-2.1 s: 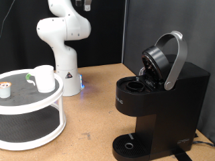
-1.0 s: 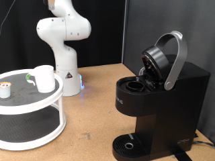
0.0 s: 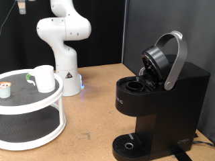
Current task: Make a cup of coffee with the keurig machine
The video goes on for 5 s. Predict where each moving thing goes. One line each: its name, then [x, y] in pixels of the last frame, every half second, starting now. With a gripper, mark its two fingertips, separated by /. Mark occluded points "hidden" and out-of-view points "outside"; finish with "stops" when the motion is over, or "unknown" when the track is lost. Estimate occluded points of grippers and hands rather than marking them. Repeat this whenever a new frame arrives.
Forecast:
robot gripper: [23, 13]/[23, 9] [15, 27]/[17, 21] [11, 47]/[13, 39] [8, 56]/[10, 47] [4, 68]/[8, 59] [3, 78]/[7, 68] [1, 87]/[5, 76] [2, 90]/[6, 79] [2, 91]/[5, 83] [2, 90]/[5, 84] [2, 90]/[5, 85]

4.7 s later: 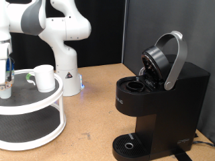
white coffee pod with orange rim: [5, 90] [5, 90] [7, 87] [9, 83] [14, 78] [22, 71] [35, 63] [51, 58] [67, 52] [81, 48] [98, 46]
robot gripper: [2, 90]/[5, 85] [2, 90]/[5, 85] [4, 87]/[7, 82] [7, 81]/[9, 76] [12, 76]/[14, 72] [15, 68]/[21, 64] [26, 60]/[33, 56] [42, 56]/[48, 51] [57, 51]/[63, 46] [73, 47]/[76, 42] [93, 45]/[93, 41]

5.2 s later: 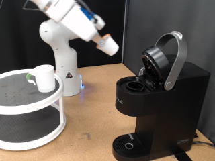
white coffee pod with orange rim: [108, 45] [118, 45] [128, 51] [132, 62] [131, 70] [132, 78] [134, 80] [133, 82] [134, 84] [135, 86] [135, 87]
robot gripper: [103, 44]/[102, 40] [115, 45]/[113, 41] [127, 50]/[124, 46] [133, 62]/[129, 57] [131, 69]/[128, 65] [132, 78]/[129, 73] [136, 80]/[132, 75] [135, 82]/[131, 77] [138, 86]/[131, 79] [142, 90]/[131, 81] [141, 87]/[128, 77]

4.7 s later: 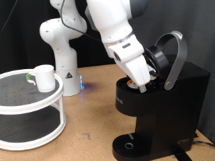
robot gripper: [144, 92]/[131, 81] [139, 84]/[127, 75] [134, 73]/[122, 66] [125, 51]/[114, 46] [113, 32]/[103, 31] [133, 25]/[122, 24] [152, 22]/[138, 20] [158, 20]/[143, 19] [169, 18]/[152, 18] [183, 17]/[165, 16] [198, 17]/[179, 16]

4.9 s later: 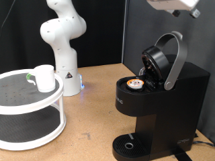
black Keurig lid with silver handle: [163, 61] [163, 61] [163, 61] [162, 61] [158, 61] [153, 63] [149, 67] [147, 69] [145, 74] [144, 77] [144, 80]
robot gripper: [197, 16]/[178, 15] [199, 22]/[184, 22] [199, 29]/[189, 28] [189, 32]/[184, 32] [178, 34]/[174, 34] [164, 36]/[160, 36] [150, 42]/[146, 41] [141, 49]/[137, 47] [131, 55]/[127, 53] [122, 65]/[119, 63] [116, 78]/[113, 75]

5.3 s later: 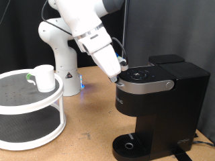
robot gripper: [115, 81]/[112, 78] [114, 74]/[112, 72] [113, 62]/[111, 59] [111, 60]/[109, 58] [97, 52]/[96, 50] [87, 43]/[85, 41] [76, 34]/[75, 33] [55, 32]/[54, 31] [43, 32]/[43, 31] [32, 33]/[32, 32] [26, 33]/[26, 32]

